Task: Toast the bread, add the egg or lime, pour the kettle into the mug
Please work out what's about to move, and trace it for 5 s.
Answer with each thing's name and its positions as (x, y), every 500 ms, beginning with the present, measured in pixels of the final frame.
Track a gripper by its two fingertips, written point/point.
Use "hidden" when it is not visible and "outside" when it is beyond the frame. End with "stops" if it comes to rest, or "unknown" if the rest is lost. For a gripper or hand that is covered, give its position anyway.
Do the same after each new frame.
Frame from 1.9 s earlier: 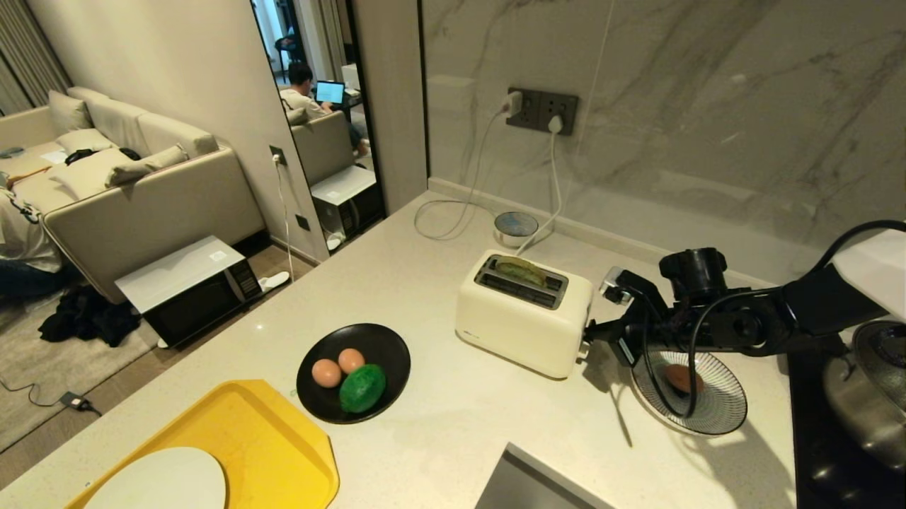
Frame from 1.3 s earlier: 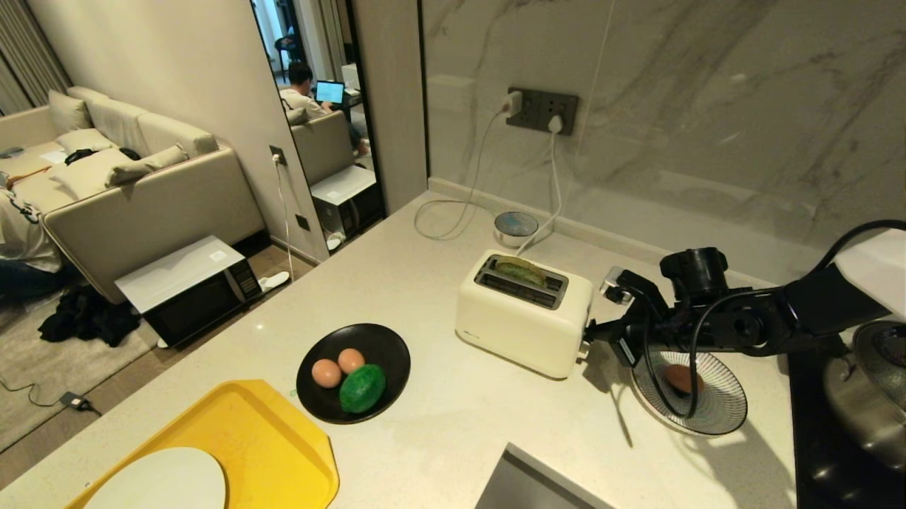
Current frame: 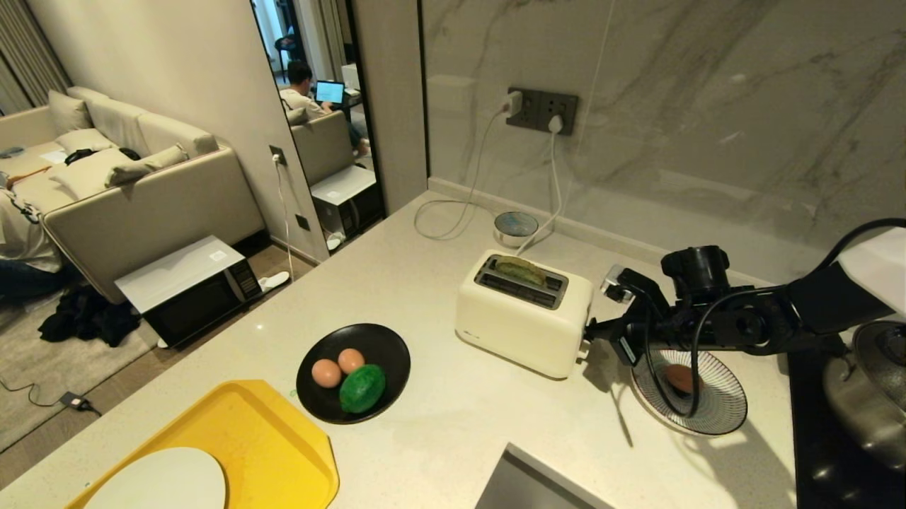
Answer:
robot's right gripper: (592, 330)/(592, 330) (592, 330)/(592, 329) (591, 330)/(591, 330) (590, 330)/(590, 329) (590, 330)/(590, 329) (590, 329)/(590, 328) (590, 329)/(590, 328) (590, 328)/(590, 327) (591, 322)/(592, 321) (604, 313)/(604, 313) (662, 314)/(662, 314)

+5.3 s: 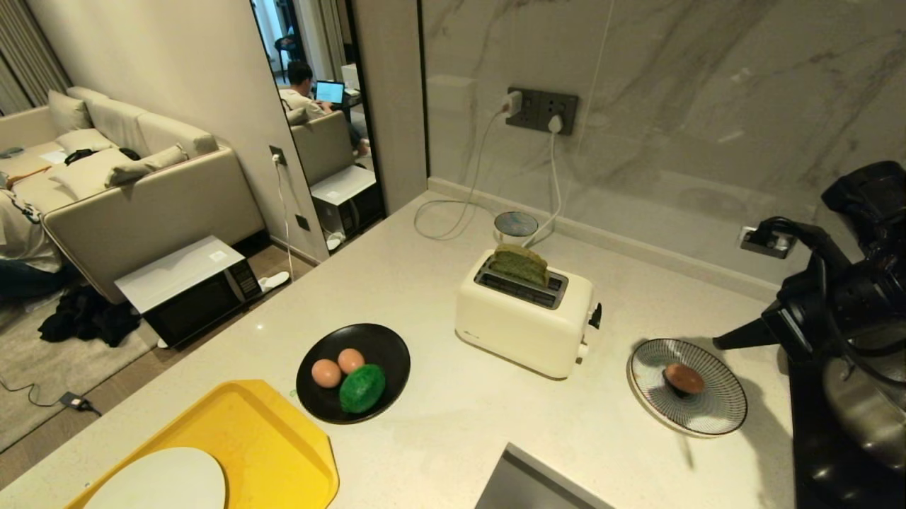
robot's right gripper: (716, 341)/(717, 341) (776, 378)/(776, 377) (797, 396)/(798, 396) (790, 389)/(791, 388) (772, 358)/(772, 358) (736, 308)/(736, 307) (710, 287)/(710, 287) (696, 295)/(713, 277) (651, 272)/(676, 237) (600, 272)/(628, 230) (548, 269)/(582, 229)

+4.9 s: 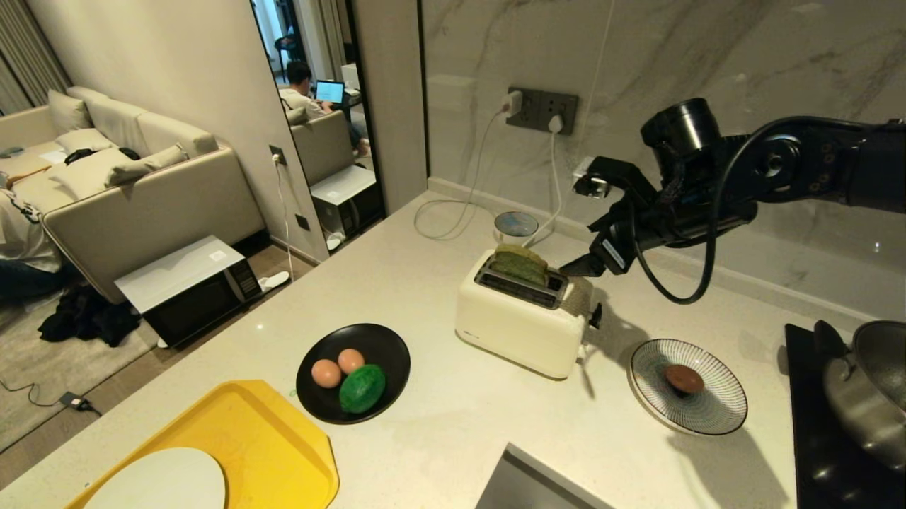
green bread slice: (518, 273) (518, 273) (518, 273) (519, 274) (527, 263) (546, 246) (592, 220) (634, 207) (655, 219) (656, 228) (648, 248)
black toaster lever: (596, 317) (596, 317) (596, 317) (596, 317) (596, 317) (596, 317) (596, 317) (602, 318) (666, 338) (806, 400) (896, 448)
robot's right gripper: (563, 269)/(594, 227) (525, 263)/(562, 224) (523, 271)/(560, 232) (530, 265)/(554, 239) (543, 248)/(544, 247) (561, 227)/(562, 226) (610, 192)/(611, 191) (677, 180)/(679, 178) (695, 196)/(696, 194) (695, 202)/(697, 200) (694, 207)/(696, 205)

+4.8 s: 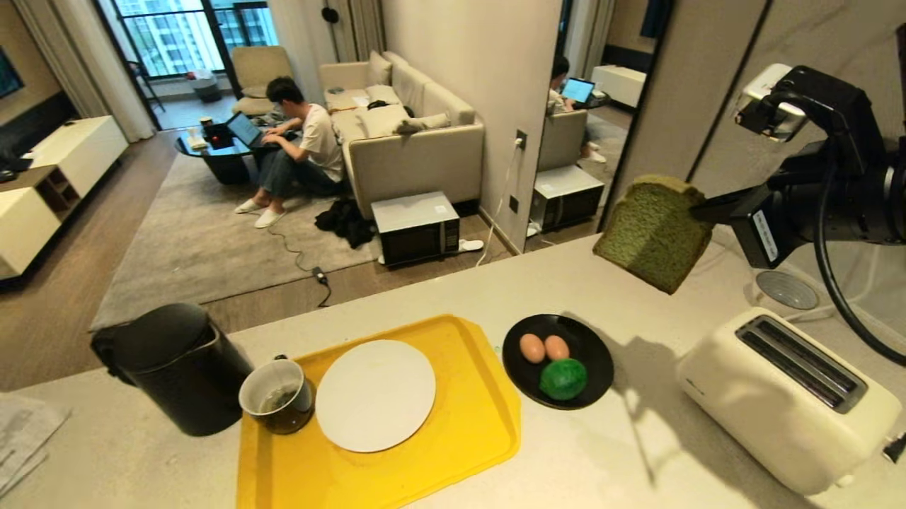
green bread slice: (654, 233) (640, 269) (626, 305) (569, 325) (498, 339) (473, 361) (475, 364) (474, 370) (470, 377) (473, 382) (482, 381)
robot's right gripper: (694, 206)/(696, 204) (692, 217)/(693, 216) (670, 261)/(672, 260) (592, 316)/(593, 315) (501, 314)/(502, 314) (476, 345)/(478, 344) (480, 355)/(481, 354) (479, 348)/(480, 347) (472, 358)/(474, 357) (476, 369)/(477, 368) (477, 367)/(487, 360)

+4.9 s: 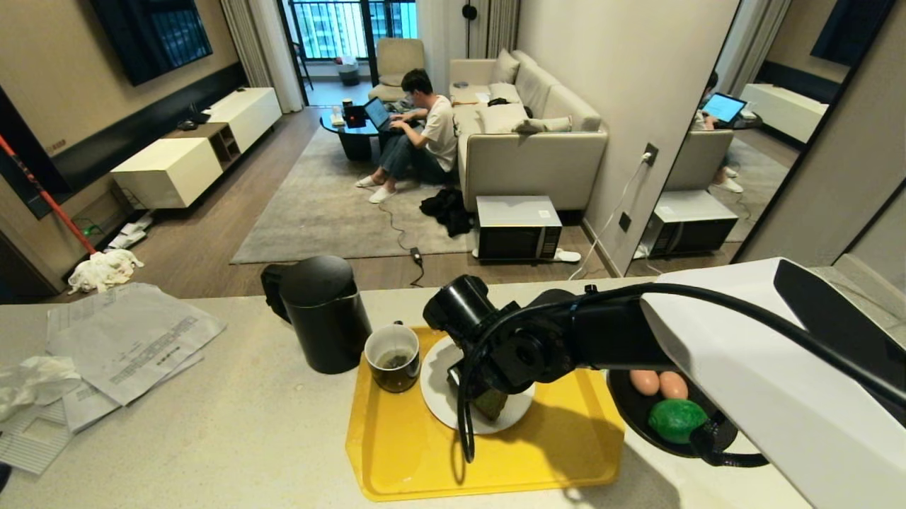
green bread slice: (481, 382) (486, 377) (490, 373) (490, 373) (480, 374) (445, 377) (409, 379) (334, 405) (254, 438) (236, 452) (235, 452)
black toaster lever: hidden hidden hidden hidden hidden hidden hidden hidden (703, 349) (685, 344) (684, 344)
robot's right gripper: (480, 364)/(485, 361) (467, 366)/(502, 343) (466, 355)/(513, 324) (487, 339)/(529, 312) (573, 307)/(574, 306) (698, 303)/(699, 303) (763, 305)/(765, 305) (769, 312)/(770, 312) (753, 319)/(754, 319) (794, 374)/(795, 373) (828, 365)/(829, 364)

